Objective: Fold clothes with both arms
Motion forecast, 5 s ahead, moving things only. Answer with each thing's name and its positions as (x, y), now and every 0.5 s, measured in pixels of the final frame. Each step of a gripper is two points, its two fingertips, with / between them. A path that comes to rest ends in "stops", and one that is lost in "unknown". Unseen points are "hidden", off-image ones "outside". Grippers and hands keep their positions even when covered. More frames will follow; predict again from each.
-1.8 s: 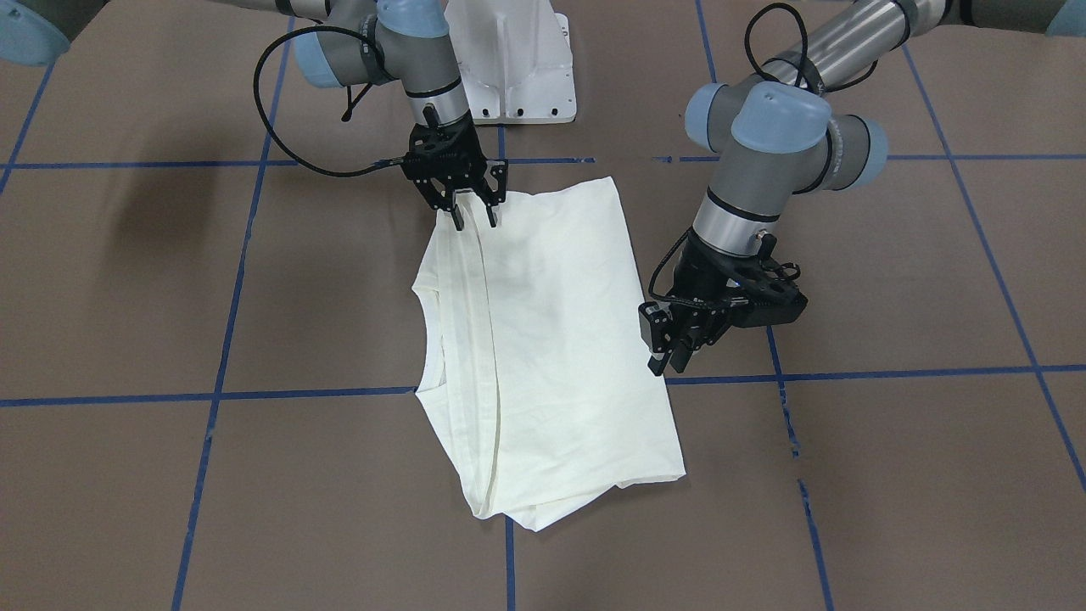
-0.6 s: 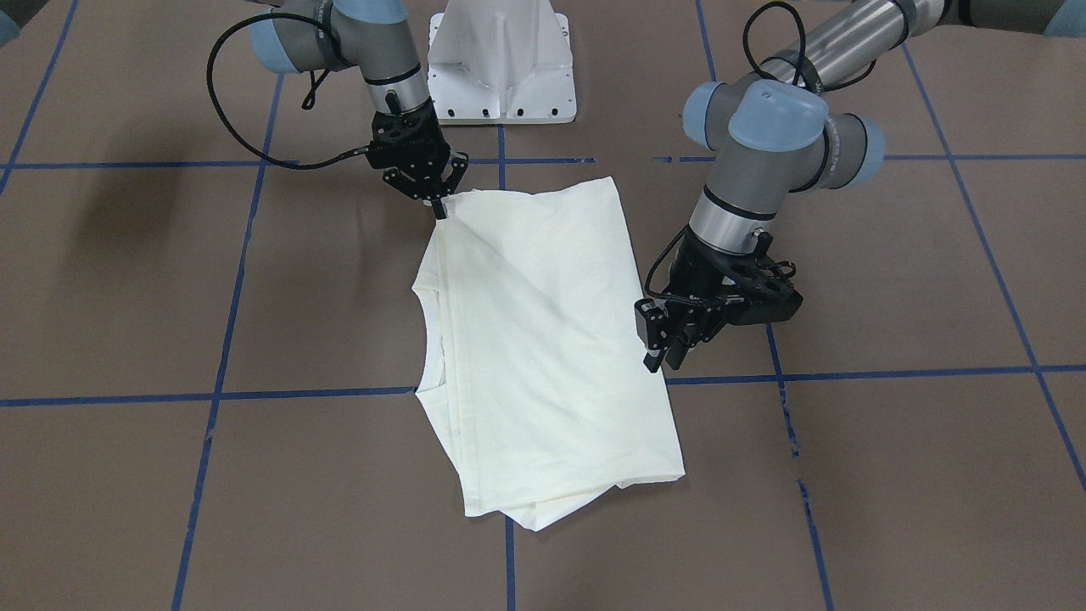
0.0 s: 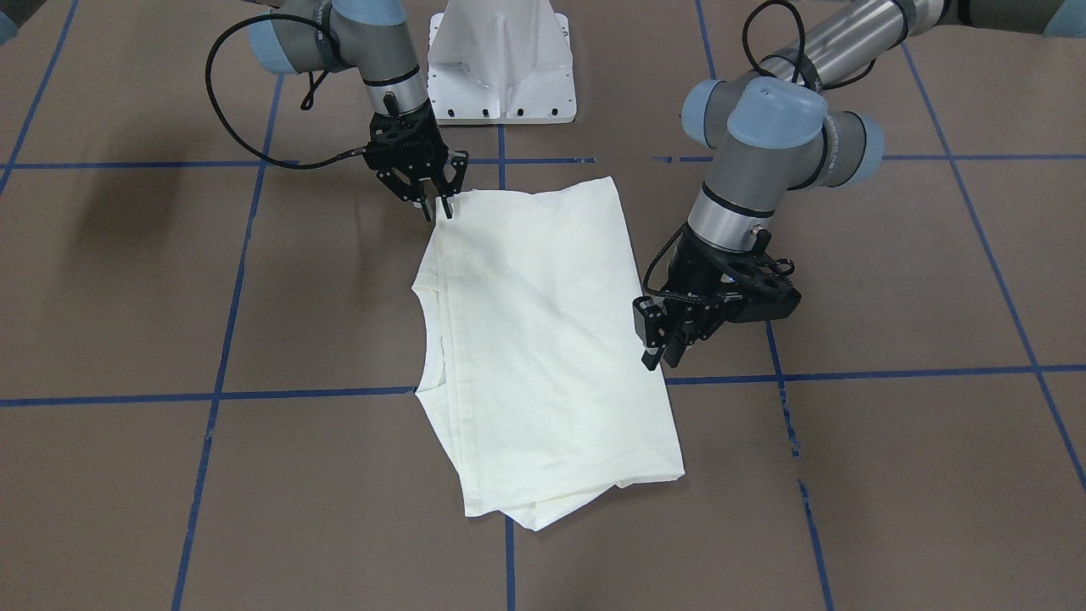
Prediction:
cream white T-shirt: (543, 351) (543, 351) (543, 351) (543, 351) (543, 351) (543, 351) (541, 349) (534, 336) (526, 324) (520, 316) (514, 309)
robot's left gripper: (667, 366)/(647, 369) (665, 342)/(645, 344) (665, 305)/(645, 305) (666, 303)/(645, 303) (667, 303)/(647, 303) (667, 303)/(647, 303) (668, 303)/(647, 303) (660, 273)/(641, 275) (611, 193)/(591, 200) (602, 154)/(578, 164) (608, 142)/(576, 157)
robot's right gripper: (449, 222)/(434, 224) (470, 211)/(431, 210) (479, 210)/(447, 203) (475, 218)/(443, 209) (470, 226)/(439, 216) (467, 227)/(443, 218) (460, 220)/(458, 219) (462, 206)/(460, 205) (446, 182)/(444, 181) (438, 174)/(436, 174) (436, 172)/(434, 172)

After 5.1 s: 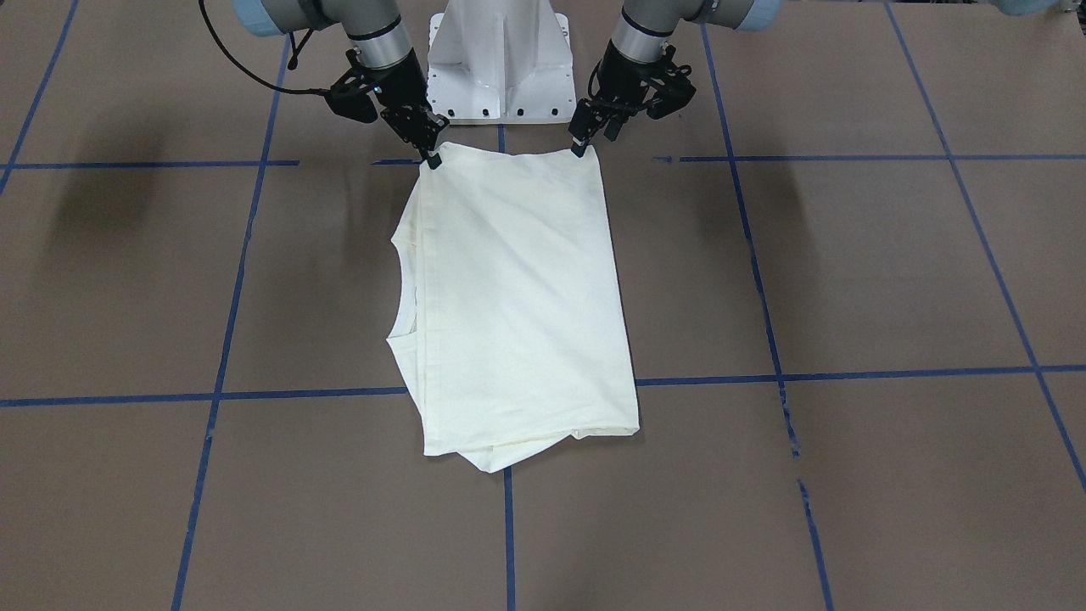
cream white T-shirt: (512, 307) (512, 307) (512, 307) (512, 303) (509, 286) (507, 269) (506, 258) (510, 267) (516, 294) (518, 309) (520, 320)
robot's left gripper: (606, 143)/(576, 157) (599, 151)/(579, 162) (594, 147)/(577, 156) (587, 150)/(582, 152) (583, 149)/(583, 149) (574, 113)/(574, 113) (555, 71)/(555, 71) (573, 118)/(573, 118) (609, 214)/(608, 214) (624, 280)/(624, 280) (638, 311)/(638, 311)
robot's right gripper: (436, 172)/(434, 172) (436, 172)/(434, 172) (436, 172)/(434, 172) (433, 174)/(431, 173) (433, 172)/(430, 171) (426, 153)/(423, 152) (425, 126)/(422, 126) (431, 173)/(429, 172) (439, 268)/(437, 266) (453, 328)/(451, 326) (459, 363)/(457, 361)

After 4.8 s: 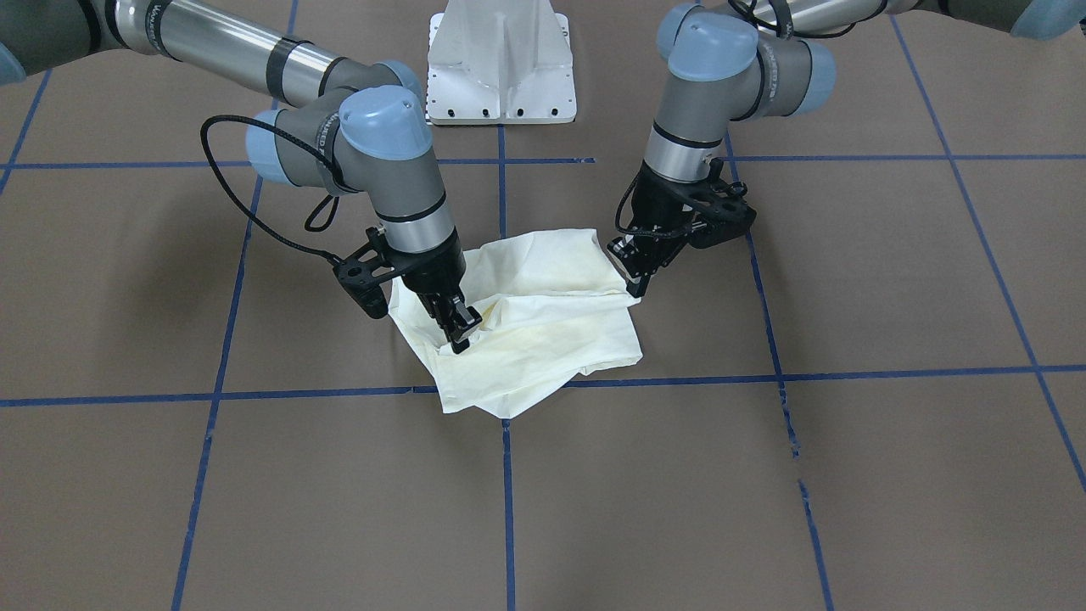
robot's left gripper: (634, 297)/(633, 297) (641, 340)/(641, 340) (638, 351)/(635, 352) (639, 345)/(629, 348) (657, 327)/(647, 330) (635, 293)/(626, 295) (632, 289)/(624, 291) (631, 288)/(622, 290) (626, 283)/(617, 285) (593, 250)/(585, 251) (570, 234)/(570, 234)
robot's right gripper: (461, 352)/(459, 350) (458, 384)/(455, 381) (466, 404)/(452, 391) (460, 398)/(460, 398) (461, 400)/(461, 400) (475, 412)/(456, 395) (486, 416)/(456, 387) (484, 411)/(454, 381) (472, 397)/(470, 395) stops

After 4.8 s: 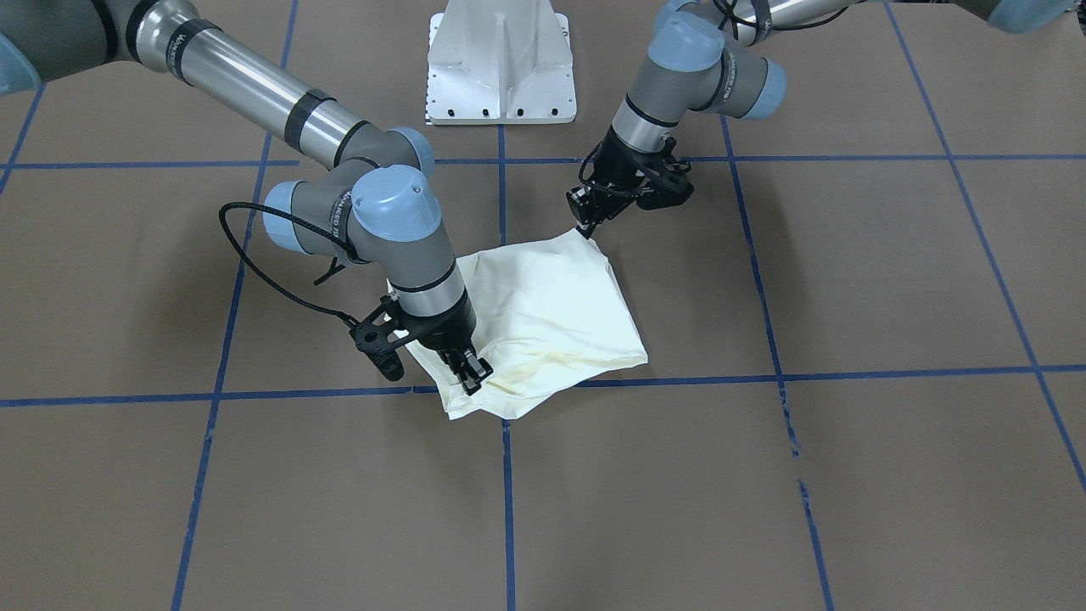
robot's left gripper: (580, 241)/(577, 242) (558, 213)/(557, 213) (560, 192)/(559, 192) (591, 251)/(586, 252) (592, 262)/(583, 264) (605, 271)/(596, 273) (615, 277)/(595, 283) (608, 272)/(581, 279) (593, 272)/(583, 274) stops

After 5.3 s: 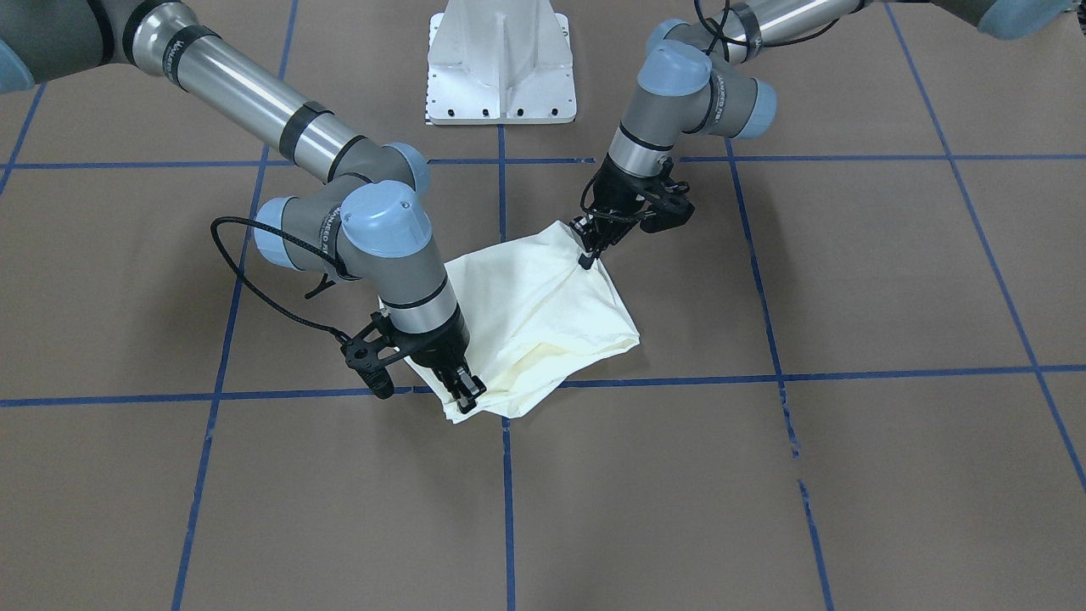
robot's left gripper: (585, 269)/(584, 269) (593, 260)/(581, 263) (587, 275)/(582, 276) (530, 314)/(530, 314) (550, 360)/(550, 360) (593, 409)/(593, 409) (655, 389)/(655, 389) (839, 350)/(839, 350) outside outside outside
robot's right gripper: (468, 411)/(467, 410) (474, 427)/(454, 407) (459, 416)/(422, 380) (404, 412)/(366, 378) (389, 412)/(351, 379) (390, 409)/(353, 377) (384, 405)/(344, 374) (232, 387)/(177, 369) outside outside outside

